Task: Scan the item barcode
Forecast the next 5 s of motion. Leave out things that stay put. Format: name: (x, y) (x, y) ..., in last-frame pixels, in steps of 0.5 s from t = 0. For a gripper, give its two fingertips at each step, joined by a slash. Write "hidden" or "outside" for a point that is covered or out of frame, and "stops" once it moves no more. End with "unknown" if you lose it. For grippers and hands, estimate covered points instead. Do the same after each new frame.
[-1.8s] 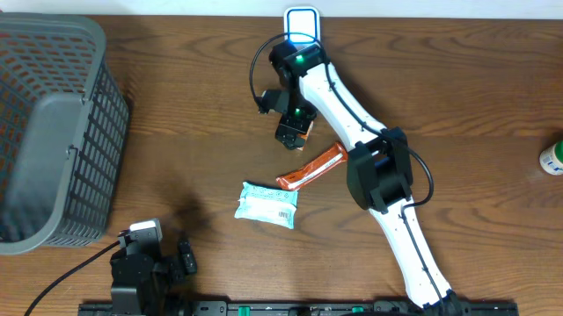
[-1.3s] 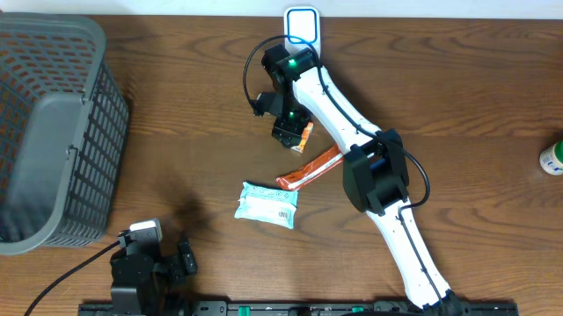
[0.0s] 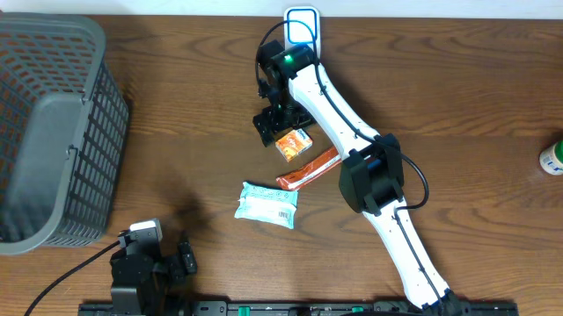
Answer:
small orange box: (294, 144) (295, 145) (296, 146) (297, 145) (292, 143) (283, 140) (281, 126) (289, 96) (303, 57) hidden hidden
robot's right gripper: (266, 143)/(300, 130) (278, 148)/(311, 130) (284, 156)/(315, 138) (275, 149)/(306, 130) (283, 151)/(305, 139) (266, 144)/(289, 140) (255, 132)/(279, 136) (258, 114)/(278, 114) (292, 40)/(312, 41) outside (296, 4)/(321, 5)

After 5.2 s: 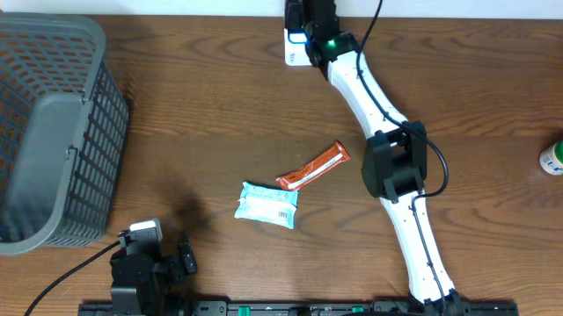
small orange box: hidden hidden hidden (495, 87) (518, 133) stops
robot's right gripper: (289, 2)/(314, 1) (289, 7)/(313, 6) (364, 4)/(390, 0) (496, 84)/(521, 85) (482, 90)/(517, 110) (372, 76)/(406, 65) (298, 170)/(308, 146) (302, 188)/(313, 153) (301, 173)/(306, 159) (288, 174)/(299, 145) (280, 174)/(291, 147)

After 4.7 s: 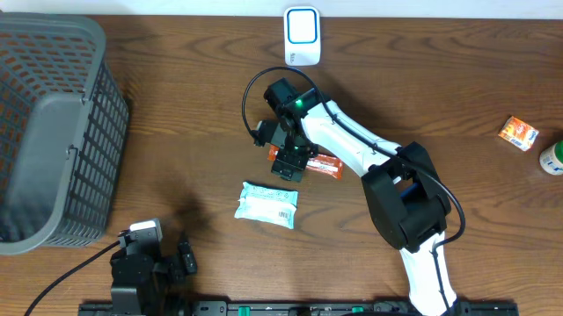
red snack bar: (305, 162) (305, 162) (305, 162) (305, 162) (304, 164) (304, 166) (304, 166) (304, 165) (303, 162) (294, 137) (285, 109)
robot's right gripper: (283, 178)/(297, 145) (279, 176)/(291, 148) (294, 171)/(303, 149) (297, 174)/(305, 150) (290, 189)/(297, 159) (290, 185)/(295, 159) (291, 181)/(296, 160) (293, 175)/(295, 162) (295, 167)/(295, 167) (284, 131)/(284, 131) (280, 97)/(280, 97)

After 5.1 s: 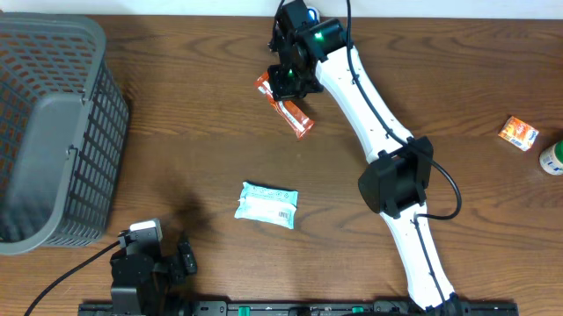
red snack bar: (284, 105) (276, 112) (269, 118) (269, 118) (269, 118) (269, 117) (271, 118) (286, 114) (297, 97) stops
robot's right gripper: (279, 96)/(279, 96) (269, 95)/(269, 95) (261, 85)/(304, 103) (269, 100)/(286, 125) (274, 94)/(286, 124) (273, 99)/(286, 131) (278, 117)/(278, 117) (295, 108)/(295, 108) (292, 115)/(320, 123) (291, 106)/(327, 117) (306, 84)/(306, 84)

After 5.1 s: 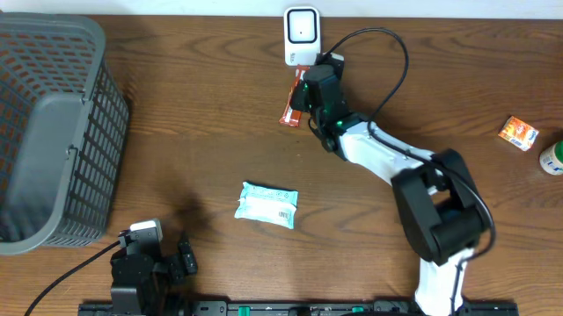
red snack bar: (297, 96) (297, 96) (296, 96) (297, 111) (305, 136) (309, 147) (309, 147) (318, 146) (324, 147) (329, 138) (324, 100)
robot's right gripper: (304, 82)/(304, 82) (298, 87)/(298, 87) (296, 88)/(296, 88) (296, 108)/(296, 108) (308, 135)/(318, 137) (298, 136)/(337, 142) (299, 127)/(335, 135) (319, 138)/(319, 138) (330, 125)/(330, 125) (334, 114)/(334, 114) (336, 105)/(336, 105)

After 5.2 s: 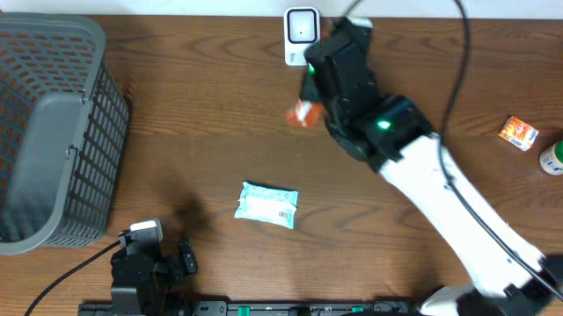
red snack bar: (320, 77) hidden (296, 14) (313, 11) (351, 6) (500, 40) (537, 117) (526, 148) stops
robot's right gripper: (321, 58)/(321, 58) outside (294, 4)/(294, 4) (305, 7)/(305, 7) outside (528, 4)/(528, 4) outside (515, 97)/(540, 95) (343, 72)/(367, 63) (260, 113)/(278, 93) (245, 144)/(274, 119)

